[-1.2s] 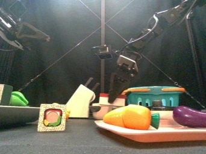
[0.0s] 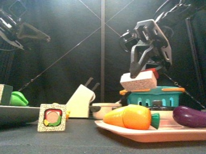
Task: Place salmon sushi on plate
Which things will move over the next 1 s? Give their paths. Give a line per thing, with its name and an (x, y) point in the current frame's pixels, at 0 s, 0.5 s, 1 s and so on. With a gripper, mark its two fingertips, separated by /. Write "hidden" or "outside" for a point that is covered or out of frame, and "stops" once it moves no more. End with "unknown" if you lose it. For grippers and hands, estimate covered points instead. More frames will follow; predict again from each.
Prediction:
red and white salmon sushi: (139, 80) (156, 80) (167, 92)
robot's right gripper: (134, 67)/(144, 81) (149, 73)/(165, 83) (151, 89)/(173, 97)

